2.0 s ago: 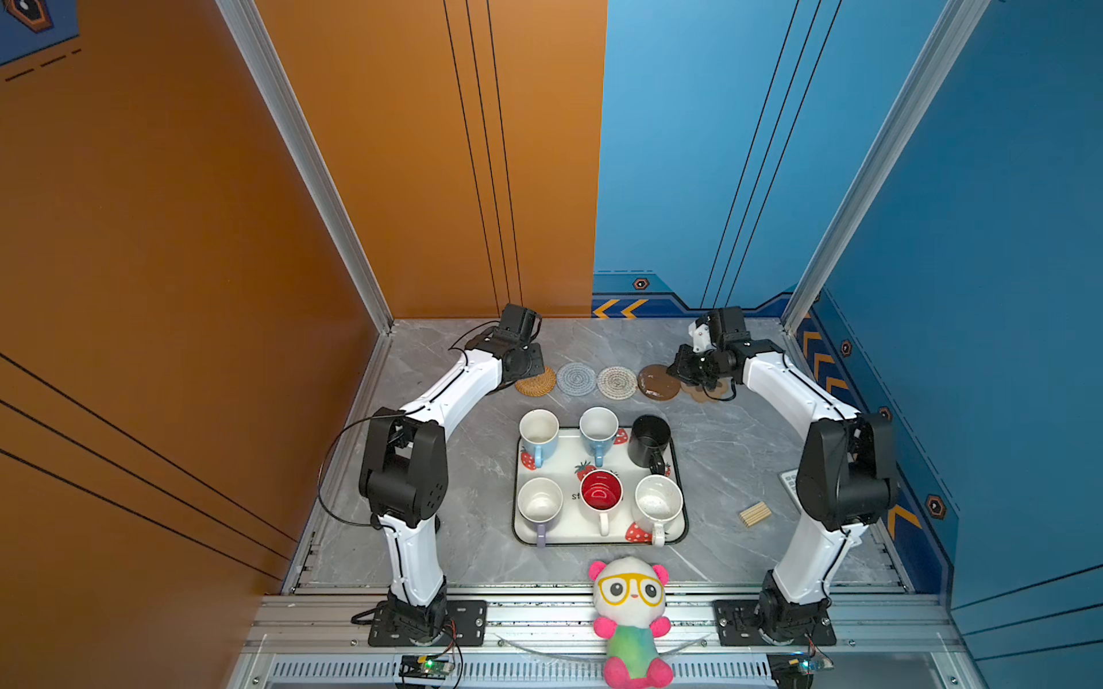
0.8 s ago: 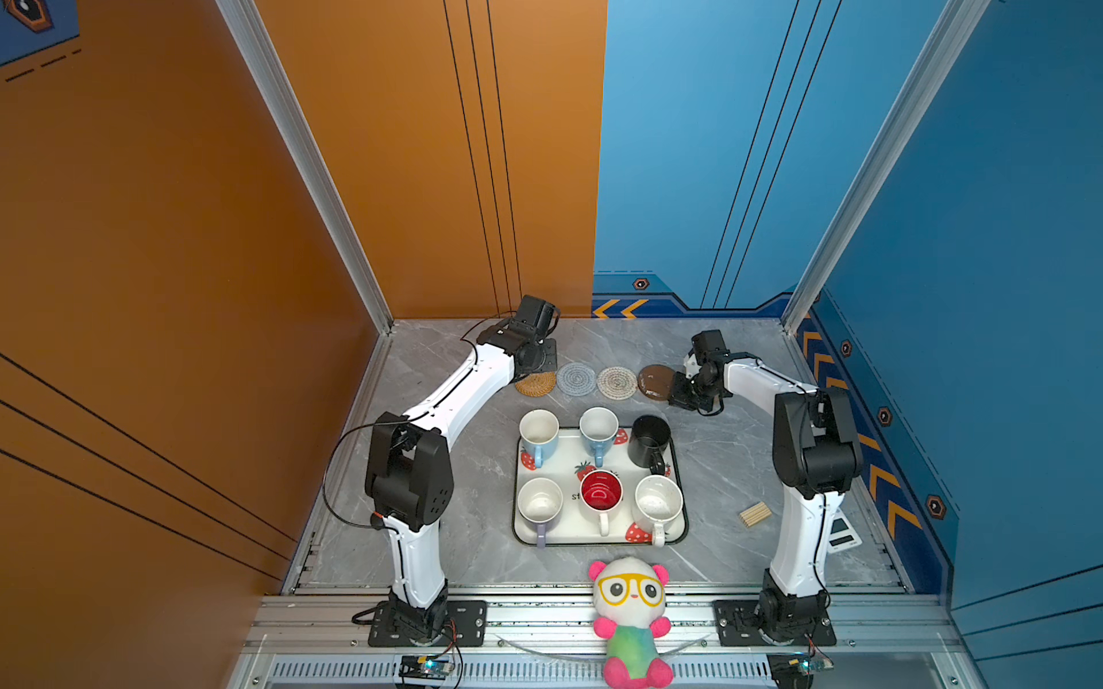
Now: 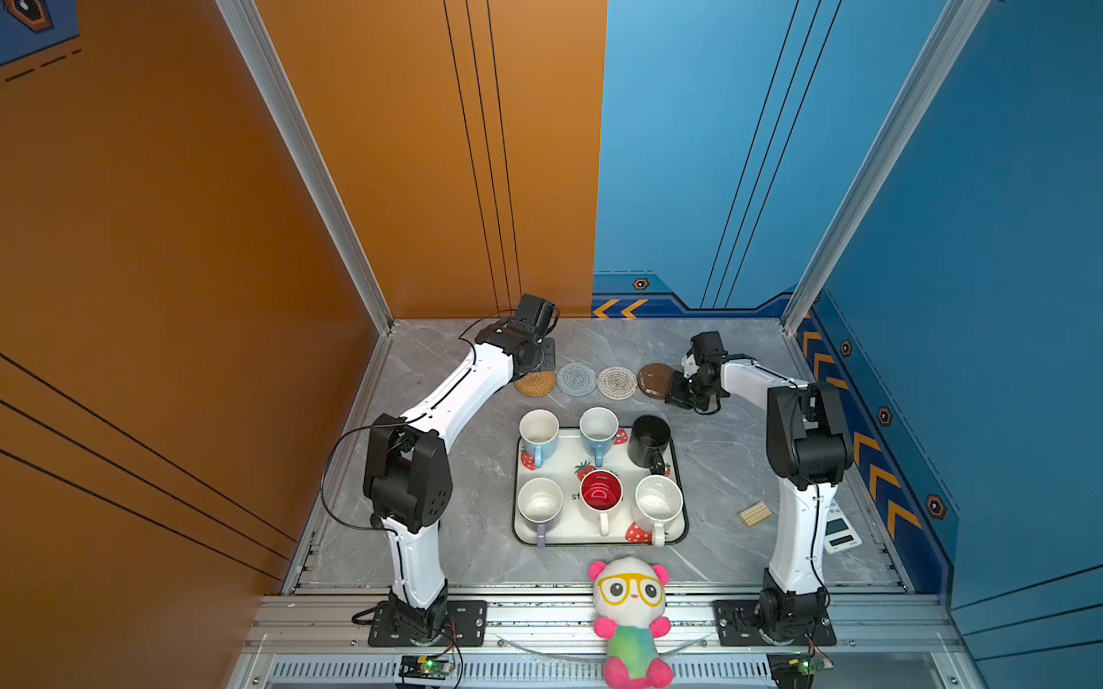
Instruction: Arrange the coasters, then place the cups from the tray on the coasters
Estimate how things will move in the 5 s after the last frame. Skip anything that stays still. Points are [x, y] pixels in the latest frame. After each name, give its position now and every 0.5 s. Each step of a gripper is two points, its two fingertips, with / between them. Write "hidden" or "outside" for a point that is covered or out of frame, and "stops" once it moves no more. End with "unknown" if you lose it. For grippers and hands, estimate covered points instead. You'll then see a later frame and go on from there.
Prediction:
robot's left gripper: [537, 358]/[538, 358] [535, 357]/[537, 357] [536, 353]/[538, 353] [537, 353]/[540, 353] [536, 353]/[539, 353] [533, 353]/[537, 353] [499, 352]/[513, 351] [458, 367]/[482, 361] [460, 352]/[482, 344] [467, 363]/[488, 353] [469, 365]/[489, 354]
robot's right gripper: [668, 401]/[668, 401] [670, 401]/[670, 402] [715, 392]/[716, 393] [717, 408]/[723, 412] [715, 407]/[721, 411] [714, 402]/[721, 406] [713, 400]/[720, 405] [721, 385]/[727, 389] [719, 399]/[726, 403] stops

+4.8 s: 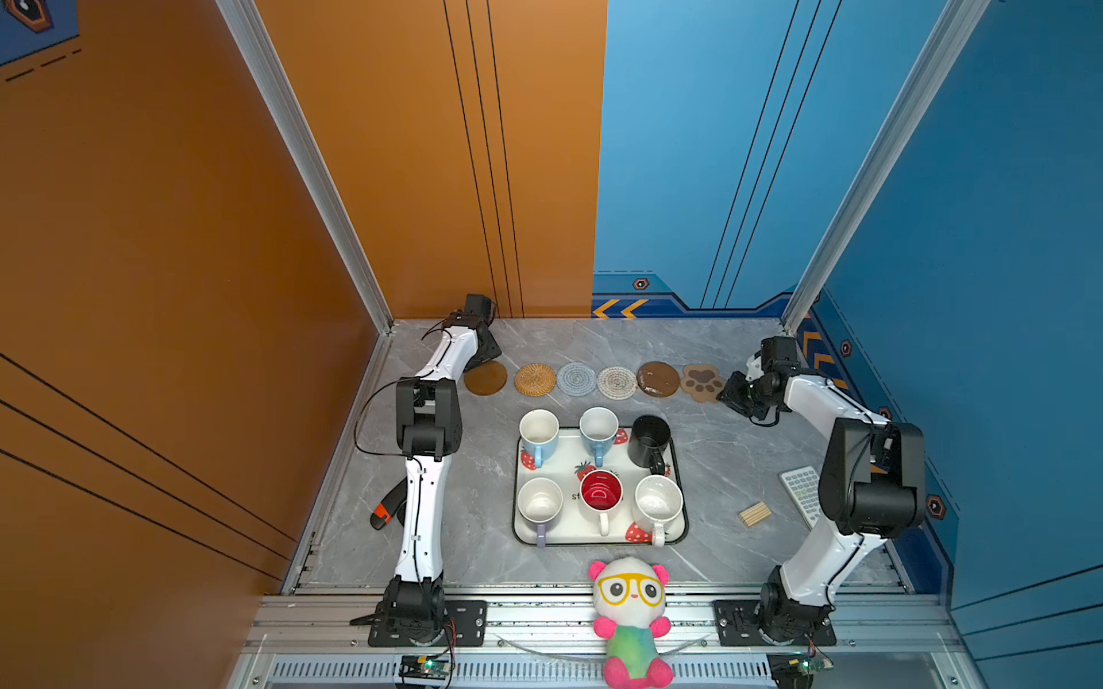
robot's left gripper: [469, 364]/[489, 354] [471, 367]/[491, 356] [476, 368]/[496, 357] [475, 361]/[497, 350] [455, 386]/[475, 376] [453, 399]/[455, 398] [457, 408]/[458, 407] [466, 405]/[467, 405] [473, 399]/[474, 399] [475, 398]/[476, 397] [508, 365]/[515, 363]
robot's right gripper: [719, 398]/[727, 403] [718, 399]/[726, 404] [718, 399]/[726, 404] [718, 399]/[725, 405] [715, 398]/[722, 404] [711, 399]/[718, 404] [710, 397]/[718, 403] [709, 397]/[717, 402] [710, 397]/[717, 402] [711, 394]/[719, 399] [702, 378]/[713, 383]

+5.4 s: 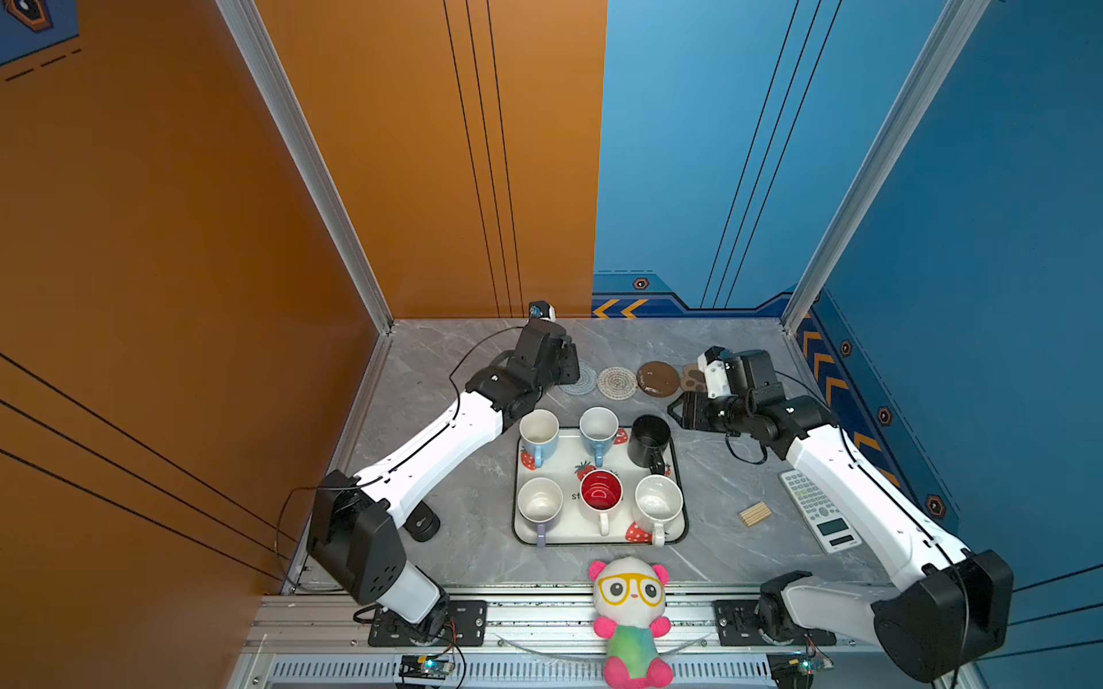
black mug: [648, 443] [648, 443] [648, 443] [648, 443] [650, 441] [653, 437] [667, 422] [687, 399] [708, 377] [710, 367] [708, 367]
robot's left gripper: [552, 356]/[576, 354] [550, 369]/[583, 373] [546, 370]/[580, 374] [542, 370]/[576, 373] [538, 369]/[572, 371] [536, 368]/[571, 369] [533, 367]/[568, 368] [525, 373]/[559, 373] stops
robot's right gripper: [671, 410]/[695, 412] [653, 462]/[681, 458] [650, 460]/[678, 457] [651, 456]/[672, 454] [652, 460]/[666, 459] [657, 459]/[661, 458] [669, 433]/[674, 432] [698, 396]/[703, 396] [711, 390]/[716, 390] [710, 382]/[715, 382] [710, 381]/[714, 381]

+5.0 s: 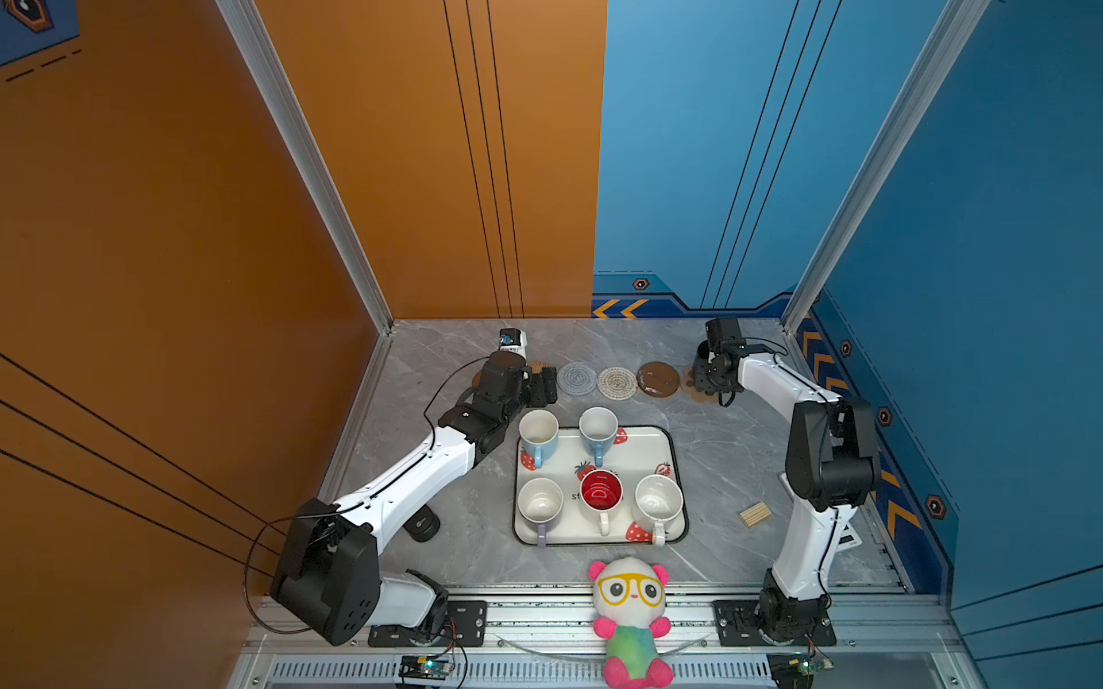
robot's left gripper: [520, 373]/[555, 371] [520, 373]/[555, 371] [520, 373]/[555, 372] [520, 376]/[554, 375] [519, 375]/[554, 373] [513, 375]/[548, 373] [525, 386]/[559, 392] [522, 422]/[555, 434] [514, 450]/[544, 459] [523, 453]/[549, 458] [527, 454]/[547, 457]
robot's right gripper: [710, 381]/[714, 381] [708, 382]/[713, 383] [708, 383]/[712, 383] [707, 386]/[711, 387] [703, 379]/[719, 382] [716, 350]/[749, 357] [678, 356]/[708, 364] [662, 363]/[689, 372] [653, 362]/[679, 371] stops

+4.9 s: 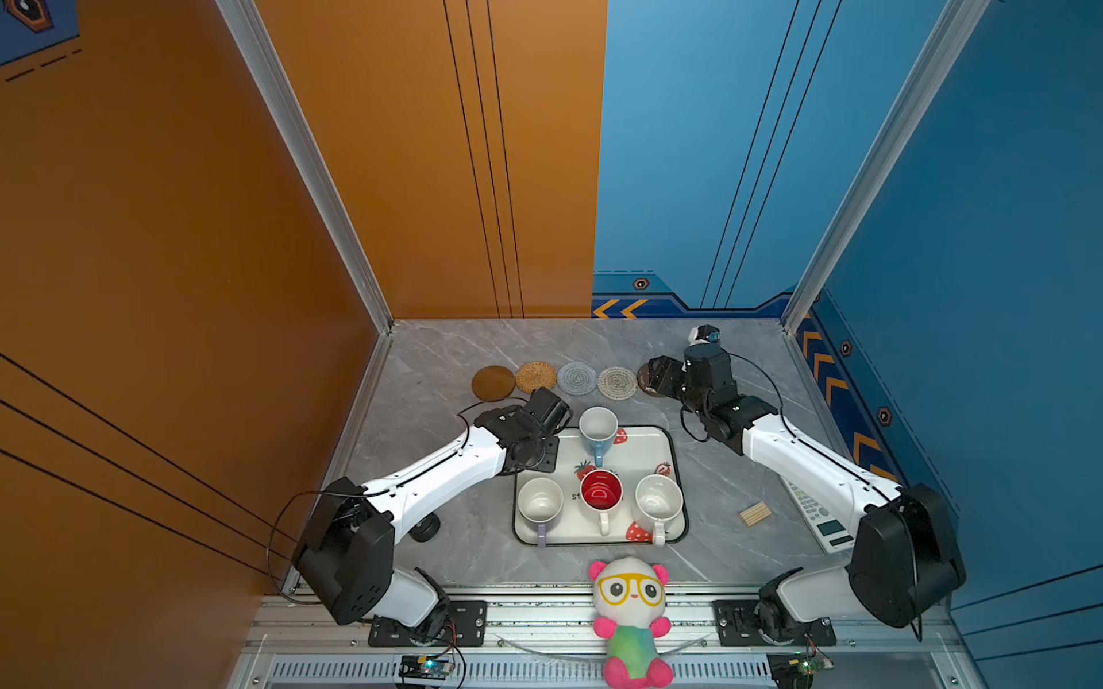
robot's left gripper: [527, 454]/[549, 457] [527, 453]/[542, 455] [529, 457]/[540, 458] [531, 460]/[536, 460] [530, 459]/[535, 460] [524, 443]/[529, 443] [507, 403]/[512, 403] [499, 390]/[503, 389] stops

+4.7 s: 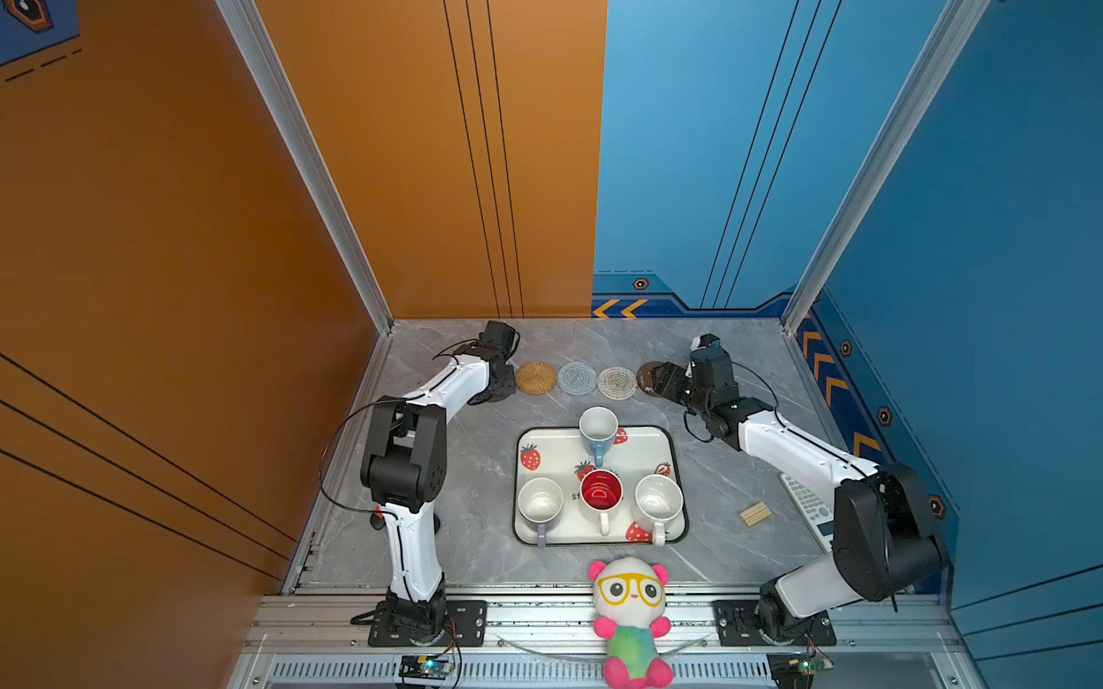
robot's left gripper: [490, 390]/[495, 389] [492, 389]/[497, 389] [492, 389]/[497, 389] [488, 384]/[502, 382] [481, 364]/[500, 360] [525, 366]/[545, 365] stops
robot's right gripper: [655, 372]/[678, 382] [653, 372]/[676, 383] [653, 373]/[676, 383] [653, 373]/[676, 383] [665, 370]/[693, 379] [672, 380]/[703, 382] [677, 474]/[709, 471] [655, 531]/[693, 527] [647, 533]/[678, 533] [645, 532]/[670, 534] [648, 534]/[670, 536]

